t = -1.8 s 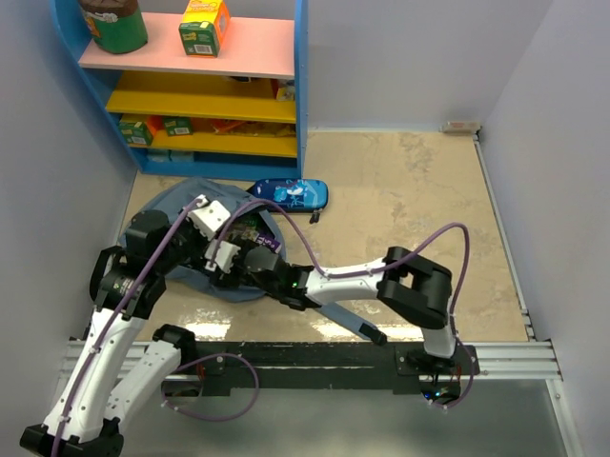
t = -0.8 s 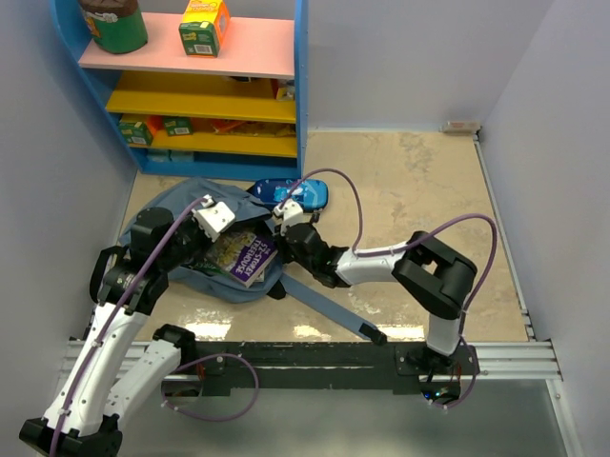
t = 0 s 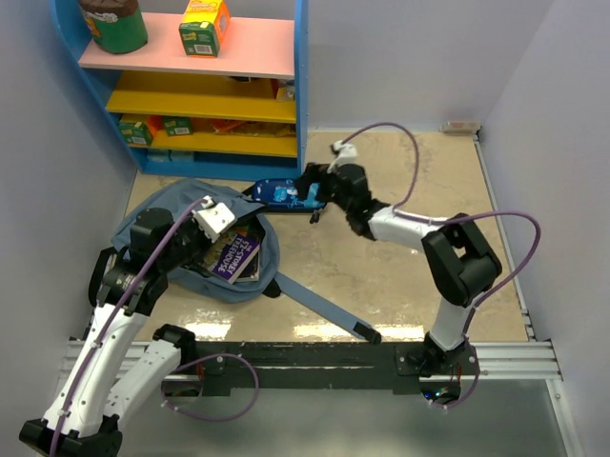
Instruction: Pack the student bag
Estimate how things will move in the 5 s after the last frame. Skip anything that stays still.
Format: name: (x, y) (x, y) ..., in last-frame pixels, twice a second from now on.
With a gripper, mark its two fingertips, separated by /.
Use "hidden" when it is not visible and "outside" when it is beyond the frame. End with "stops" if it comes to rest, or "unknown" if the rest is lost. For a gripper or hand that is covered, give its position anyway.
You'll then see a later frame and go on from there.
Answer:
blue backpack: (198, 240) (198, 240) (198, 240) (198, 240) (200, 244) (203, 248) (206, 249) (210, 250) (215, 250) (219, 251) (221, 253)
purple paperback book: (228, 253) (228, 253) (228, 253) (227, 253) (228, 257) (229, 264) (227, 265) (230, 265) (238, 264) (244, 263) (246, 264)
blue cartoon pencil case: (290, 195) (290, 195) (287, 195) (275, 198) (283, 212) (300, 225) (305, 242) (286, 253) (244, 246) (215, 244) hidden
robot's left gripper: (221, 228)/(221, 228) (221, 228)/(221, 228) (221, 227)/(221, 228) (221, 227)/(221, 227) (221, 227)/(221, 227) (218, 226)/(218, 227) (206, 213)/(206, 213) (223, 215)/(224, 215) (245, 229)/(245, 229) (247, 229)/(248, 231) (239, 214)/(250, 238)
robot's right gripper: (293, 185)/(319, 183) (319, 182)/(339, 188) (308, 184)/(324, 188) (293, 200)/(302, 200) (306, 216)/(308, 217) (329, 226)/(333, 226) (341, 232)/(344, 232) (322, 260)/(325, 260) (261, 238)/(266, 239) (234, 235)/(251, 235) (295, 261)/(312, 254)

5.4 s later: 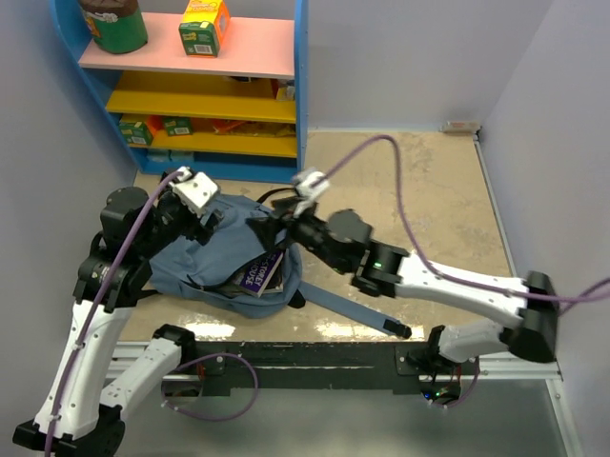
robot's left gripper: (197, 185)/(224, 210) (157, 182)/(190, 197) (142, 183)/(173, 198) (137, 187)/(166, 200) (143, 197)/(171, 209) (142, 196)/(171, 210) (170, 220)/(184, 236) (215, 258)/(219, 291) (234, 267)/(234, 293) (244, 282)/(244, 283) (239, 280)/(239, 281)
robot's right gripper: (247, 220)/(270, 204) (247, 297)/(255, 285) (203, 264)/(217, 242) (197, 292)/(207, 271) (191, 289)/(200, 272) (198, 285)/(198, 284) (228, 276)/(228, 276) (246, 267)/(246, 267) (245, 267)/(245, 267) (256, 267)/(256, 266) (275, 256)/(275, 256)

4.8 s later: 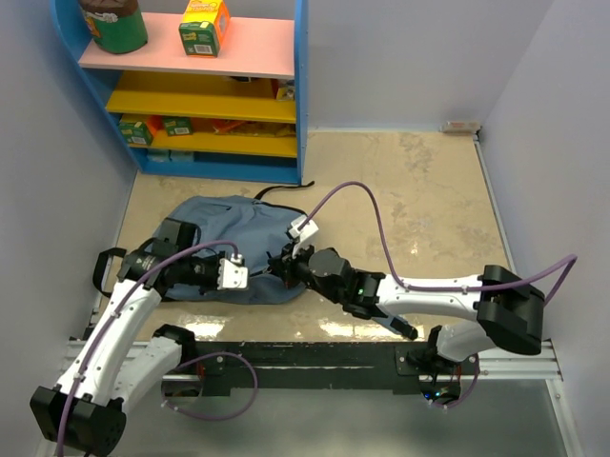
blue backpack: (228, 250) (228, 250) (231, 251) (232, 251) (231, 252) (232, 252) (238, 251) (248, 244) (248, 244) (247, 241) (245, 236)
robot's left gripper: (241, 280)/(241, 281) (238, 280)/(237, 281) (244, 262)/(242, 287) (272, 278)/(270, 291) (268, 289)/(267, 289) (263, 293)/(263, 294) (263, 296)/(263, 297) (264, 294)/(264, 294) (264, 284)/(264, 285) (257, 257)/(257, 258) (260, 260)/(260, 260)
robot's right gripper: (272, 257)/(272, 257) (281, 255)/(281, 255) (296, 257)/(309, 249) (317, 258)/(333, 253) (295, 249)/(310, 244) (295, 243)/(296, 243) (319, 230)/(319, 230) (332, 214)/(333, 213) (309, 205)/(324, 200) (281, 268)/(292, 261) (279, 285)/(288, 279)

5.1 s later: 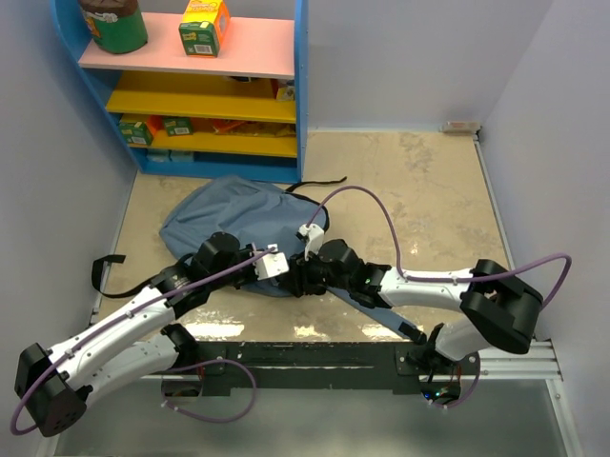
robot's right gripper: (279, 285)/(288, 279) (279, 275)/(291, 266) (288, 264)/(296, 257) (285, 268)/(297, 256) (282, 257)/(290, 249) (273, 258)/(285, 246) (278, 258)/(288, 246) (274, 259)/(284, 250) (265, 254)/(274, 247) (261, 252)/(267, 247) (262, 249)/(269, 244)

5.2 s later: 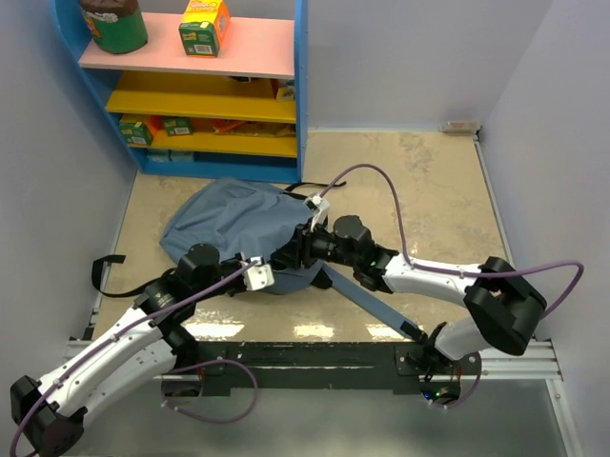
robot's right gripper: (271, 255)/(278, 251) (268, 257)/(275, 254) (259, 252)/(265, 248) (260, 251)/(263, 249) (257, 261)/(262, 258) (256, 260)/(256, 260) (270, 246)/(270, 246) (270, 263)/(282, 258) (263, 263)/(270, 261) (264, 262)/(268, 261) (277, 260)/(283, 259)

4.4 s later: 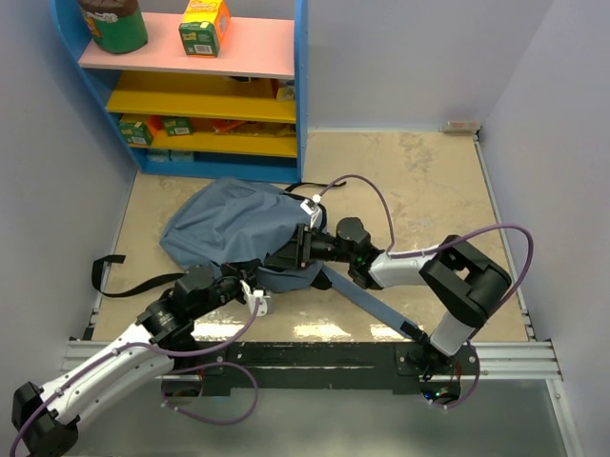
robot's left gripper: (259, 260)/(259, 261) (259, 264)/(259, 264) (270, 270)/(270, 272) (271, 268)/(271, 269) (272, 272)/(271, 282) (276, 260)/(278, 279) (275, 263)/(275, 263) (275, 264)/(275, 264) (272, 258)/(272, 259) stops
robot's right gripper: (264, 262)/(268, 261) (278, 258)/(283, 258) (275, 261)/(279, 260) (277, 261)/(279, 262) (274, 259)/(277, 261) (285, 253)/(290, 254) (286, 253)/(292, 255) (282, 253)/(286, 256) (284, 254)/(289, 256) (272, 249)/(277, 250) (273, 251)/(279, 252)

